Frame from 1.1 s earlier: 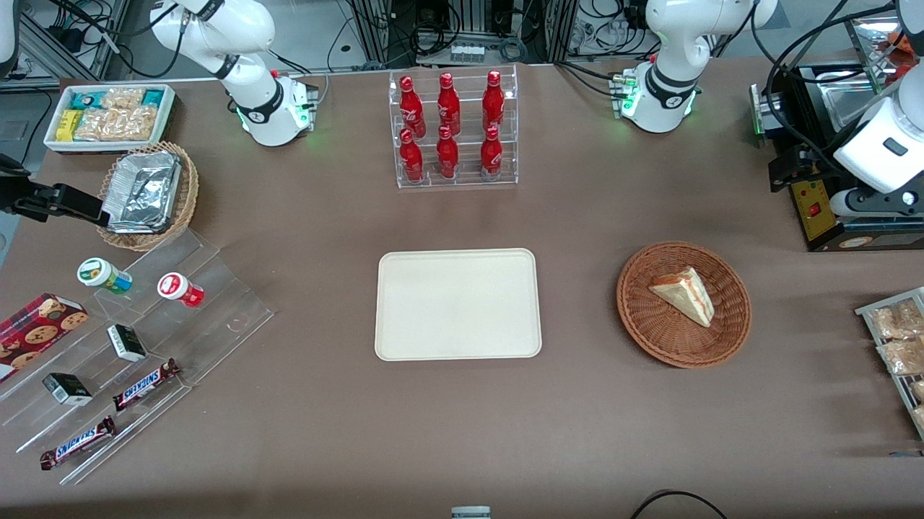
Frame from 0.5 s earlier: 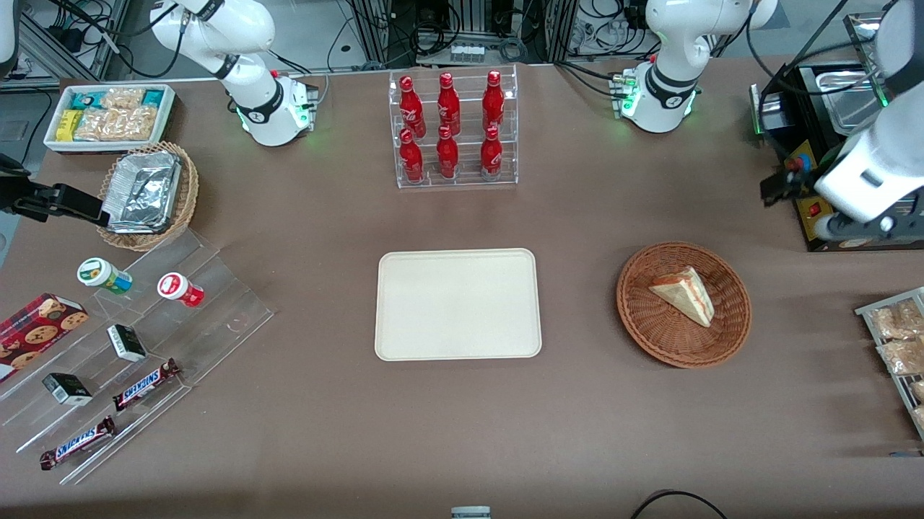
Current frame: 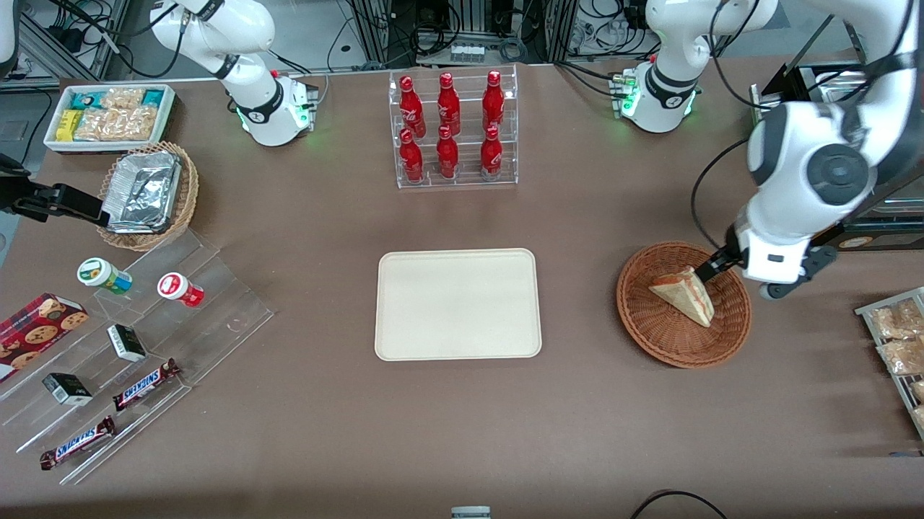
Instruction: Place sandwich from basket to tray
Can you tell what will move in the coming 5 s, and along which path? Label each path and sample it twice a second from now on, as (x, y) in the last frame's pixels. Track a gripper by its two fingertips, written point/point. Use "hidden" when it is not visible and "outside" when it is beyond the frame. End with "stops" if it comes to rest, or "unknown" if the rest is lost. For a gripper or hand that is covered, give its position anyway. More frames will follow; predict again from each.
triangular sandwich: (686, 294) (686, 294) (686, 294) (686, 294) (674, 279) (621, 242) (522, 241) (467, 273) (459, 289) stops
gripper: (705, 274)/(742, 248) (689, 288)/(709, 256) (673, 291)/(691, 262) (681, 292)/(688, 278) (681, 271)/(687, 264) (617, 219)/(624, 214) (501, 216)/(508, 214) (462, 258)/(468, 257) (456, 273)/(462, 272) (452, 279)/(469, 277) (447, 271)/(489, 261)

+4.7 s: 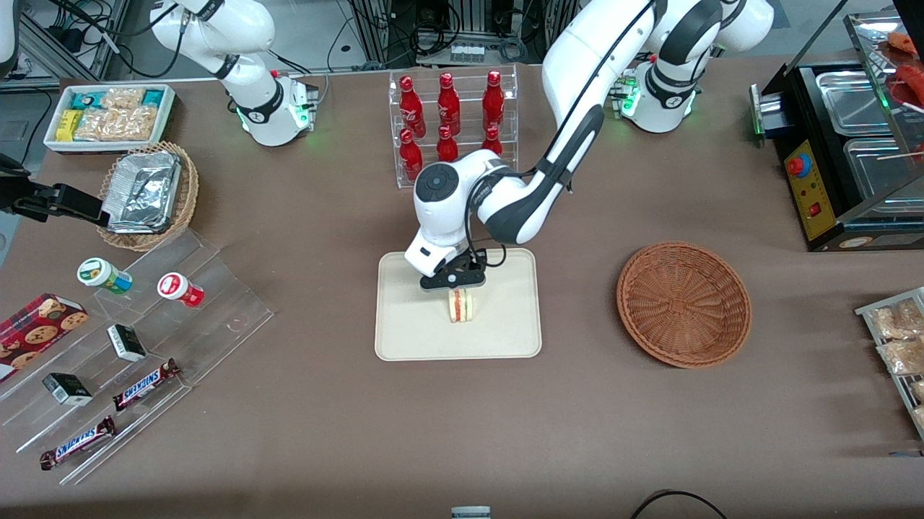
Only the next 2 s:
gripper: (443, 281)/(471, 278) (477, 260)/(522, 245) (587, 237)/(638, 217) (711, 208)/(770, 200) (751, 197)/(811, 197)

